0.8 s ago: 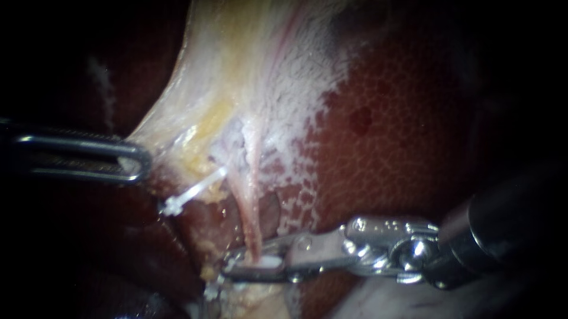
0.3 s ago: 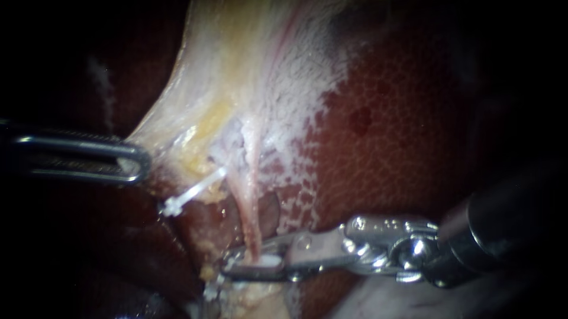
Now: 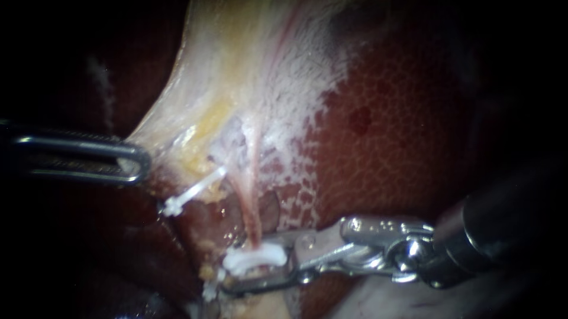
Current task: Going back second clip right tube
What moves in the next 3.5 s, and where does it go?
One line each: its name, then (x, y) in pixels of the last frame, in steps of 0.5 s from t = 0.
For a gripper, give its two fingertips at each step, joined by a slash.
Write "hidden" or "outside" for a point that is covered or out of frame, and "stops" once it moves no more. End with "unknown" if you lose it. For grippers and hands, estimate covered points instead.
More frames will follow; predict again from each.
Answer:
white surgical clip: (254, 257) (257, 251) (257, 251) (259, 249) (264, 245) (267, 245) stops
white surgical clip: (193, 191) (193, 192) (192, 192) (193, 191) (206, 191) (223, 192) (238, 194) (240, 194)
pale yellowish gallbladder: (226, 93) (225, 94) (225, 94) (225, 94) (229, 94) (234, 95) (239, 96) (240, 96)
left gripper: (149, 159)/(147, 172) (147, 160)/(146, 174) (146, 160)/(145, 174) (150, 160)/(148, 174) (162, 166)/(159, 179) (179, 174)/(177, 187) (195, 181)/(192, 193) (199, 182)/(196, 194)
right gripper: (228, 239)/(222, 285) (253, 215)/(246, 276) (301, 202)/(296, 264) (328, 182)/(327, 247) (333, 182)/(332, 247) stops

